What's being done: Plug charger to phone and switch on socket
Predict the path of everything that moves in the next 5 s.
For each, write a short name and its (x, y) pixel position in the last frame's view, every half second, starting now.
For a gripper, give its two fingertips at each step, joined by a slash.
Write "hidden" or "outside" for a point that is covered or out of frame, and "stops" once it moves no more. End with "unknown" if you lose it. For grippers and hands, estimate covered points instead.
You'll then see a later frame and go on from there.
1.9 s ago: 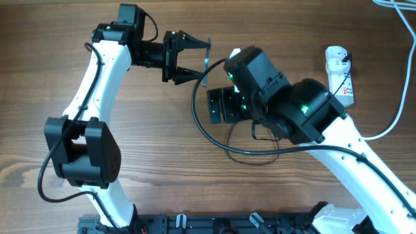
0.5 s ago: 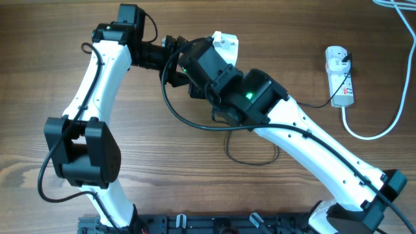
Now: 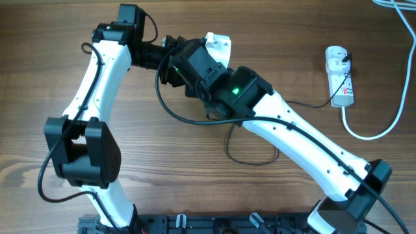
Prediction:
robot's left gripper: (201, 77)/(207, 55) (201, 77)/(207, 55) (201, 77)/(207, 55) (201, 77)/(207, 54) (201, 77)/(207, 54) (201, 78)/(207, 54) (200, 83)/(209, 47) (201, 80)/(208, 50) (205, 75)/(208, 47) (206, 71)/(208, 50) (206, 68)/(208, 52)
robot's right gripper: (195, 74)/(215, 76) (196, 72)/(213, 74) (198, 70)/(210, 71) (200, 70)/(209, 71) (202, 70)/(208, 71) (205, 70)/(206, 70) (210, 67)/(211, 67) (212, 64)/(213, 65) (211, 63)/(211, 64) (207, 62)/(207, 63) (206, 61)/(206, 62)

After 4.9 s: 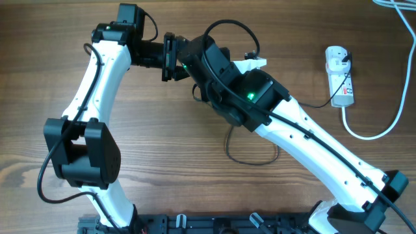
blue-screen smartphone: hidden hidden hidden hidden (197, 63) (189, 70) (184, 75) stops
robot's left gripper: (206, 70)/(208, 51) (206, 66)/(208, 54) (207, 62)/(207, 58) (206, 62)/(206, 61) (201, 65)/(201, 65) (188, 75)/(188, 74) stops
robot's right gripper: (207, 61)/(207, 62) (206, 60)/(206, 62) (204, 59)/(204, 63) (203, 42)/(208, 73) (254, 47)/(279, 79) (240, 87)/(268, 103) (236, 114)/(249, 120) (234, 118)/(247, 124) (237, 119)/(246, 123) stops

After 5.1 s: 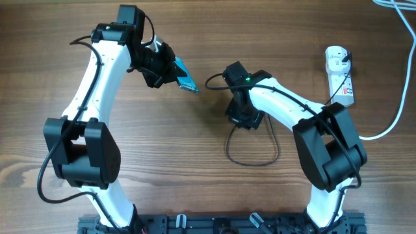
blue-screen smartphone: (184, 75) (184, 75) (184, 75) (184, 75) (184, 75) (184, 75) (184, 75) (184, 75) (184, 75) (186, 71) (195, 53)
robot's left gripper: (185, 76)/(185, 76) (185, 76)/(185, 76) (185, 76)/(185, 76) (185, 76)/(185, 76) (185, 76)/(185, 76) (185, 76)/(185, 76) (185, 76)/(185, 76) (185, 76)/(185, 76) (185, 76)/(185, 76) (185, 76)/(185, 76) (200, 55)/(200, 55)
robot's right gripper: (239, 124)/(244, 126) (238, 122)/(247, 127) (238, 123)/(244, 126) (237, 123)/(244, 126) (238, 122)/(244, 125) (241, 120)/(247, 123) (239, 122)/(245, 125) (239, 123)/(244, 125) (241, 123)/(243, 124) (242, 124)/(242, 124) (235, 100)/(235, 100)

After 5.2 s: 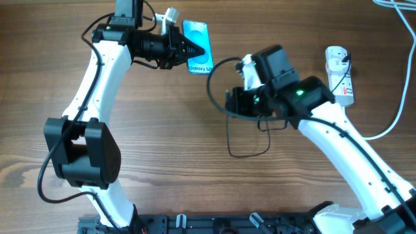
blue-screen smartphone: (198, 47) (207, 57) (212, 60) (211, 56) stops
black charger cable: (269, 122) (263, 120) (260, 120) stops
robot's left gripper: (203, 53)/(203, 52) (216, 65)/(216, 65) (221, 66)/(221, 66) (215, 61)/(215, 61) stops
robot's right gripper: (227, 106)/(227, 106) (217, 115)/(218, 115) (212, 109)/(212, 109) (211, 108)/(211, 107) (208, 103)/(208, 103) stops

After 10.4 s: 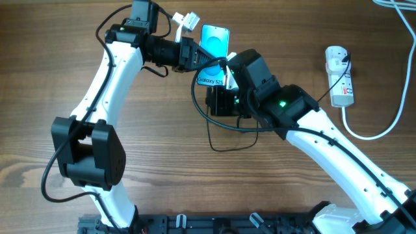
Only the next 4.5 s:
blue-screen smartphone: (213, 55) (212, 55) (212, 54) (212, 56) (212, 61) (206, 68) (216, 66) (220, 52) (217, 54) (215, 56)
robot's left gripper: (217, 62)/(217, 62) (217, 63)/(217, 63) (216, 62)/(216, 62) (215, 62)/(215, 62) (217, 67)/(217, 67) (210, 74)/(210, 74) (220, 71)/(220, 71) (223, 59)/(223, 59) stops
robot's right gripper: (208, 99)/(209, 99) (208, 99)/(209, 99) (208, 98)/(208, 98) (205, 93)/(210, 93) (204, 91)/(219, 90) (228, 94)/(257, 101) (307, 91)/(336, 112) (301, 118)/(330, 138) (294, 119)/(321, 138) (292, 116)/(318, 136)

